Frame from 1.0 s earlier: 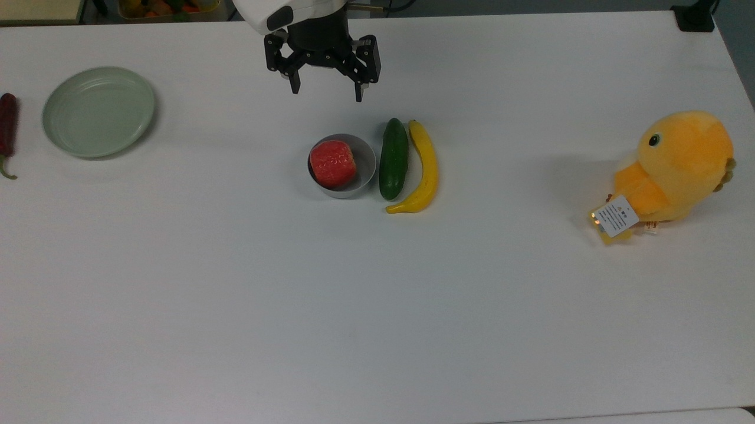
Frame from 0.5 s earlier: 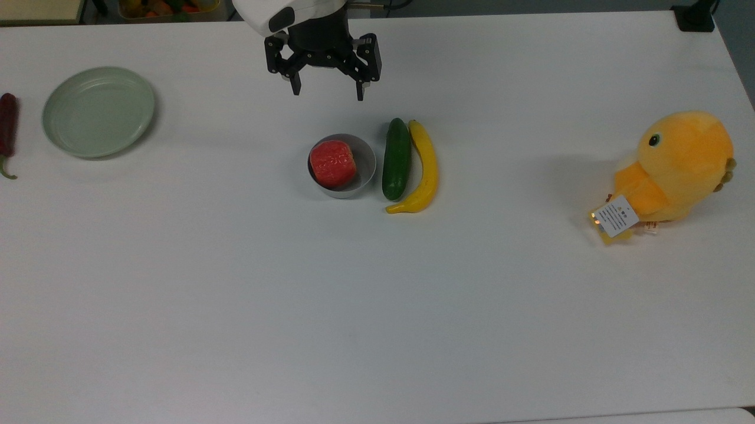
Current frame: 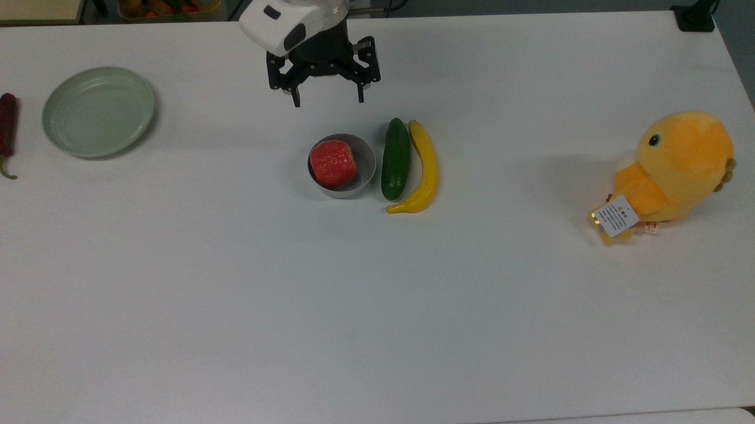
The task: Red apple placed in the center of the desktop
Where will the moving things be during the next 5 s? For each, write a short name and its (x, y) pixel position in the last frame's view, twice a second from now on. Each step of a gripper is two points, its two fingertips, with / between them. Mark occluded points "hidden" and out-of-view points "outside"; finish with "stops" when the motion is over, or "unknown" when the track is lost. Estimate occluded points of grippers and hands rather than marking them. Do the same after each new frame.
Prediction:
red apple: (333, 164) (333, 164) (333, 164) (333, 164) (333, 164) (337, 164) (335, 162) (334, 161) (321, 155) (277, 145) (269, 147)
gripper: (299, 101)/(356, 97) (295, 138)/(349, 133) (289, 157)/(341, 153) (291, 157)/(342, 153) (302, 159)/(353, 153) (312, 164)/(361, 158) (312, 166)/(354, 160) (314, 167)/(352, 162) (301, 160)/(342, 156) (256, 148)/(299, 148) (250, 150)/(291, 150)

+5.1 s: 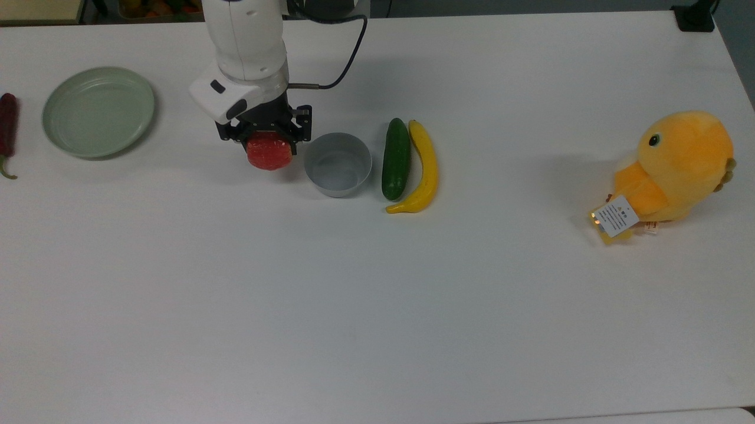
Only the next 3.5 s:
gripper: (251, 151)/(291, 151) (246, 154)/(285, 155) (244, 156)/(283, 157) (238, 154)/(288, 155) (224, 152)/(278, 155) (240, 133)/(299, 140) (321, 77)/(381, 77) (335, 82)/(394, 82)

